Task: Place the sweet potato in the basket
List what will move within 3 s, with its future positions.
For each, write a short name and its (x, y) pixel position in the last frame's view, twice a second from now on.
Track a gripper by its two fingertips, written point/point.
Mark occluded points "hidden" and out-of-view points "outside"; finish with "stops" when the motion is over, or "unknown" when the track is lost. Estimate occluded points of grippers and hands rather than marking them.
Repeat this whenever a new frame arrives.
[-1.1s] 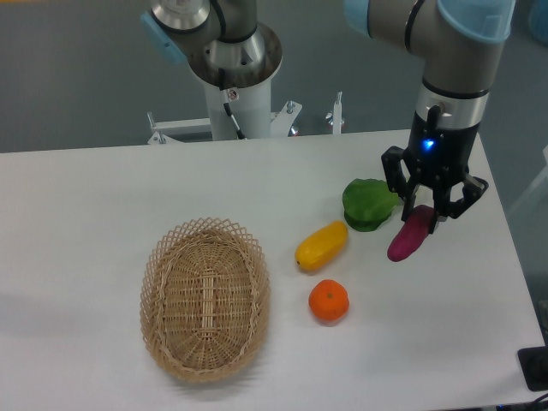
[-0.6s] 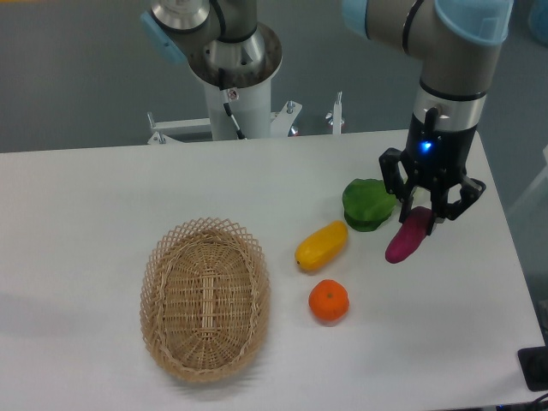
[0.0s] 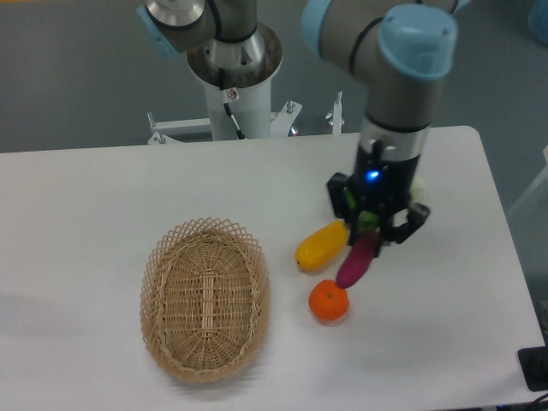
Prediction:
purple sweet potato: (359, 259) (269, 283) (212, 303) (208, 309) (214, 315) (227, 319) (228, 319)
gripper: (377, 250)/(358, 242) (282, 273)/(265, 267) (224, 295)/(211, 288) (225, 299)/(212, 292) (237, 305)/(200, 284) (252, 301)/(210, 282) (343, 268)/(292, 252)

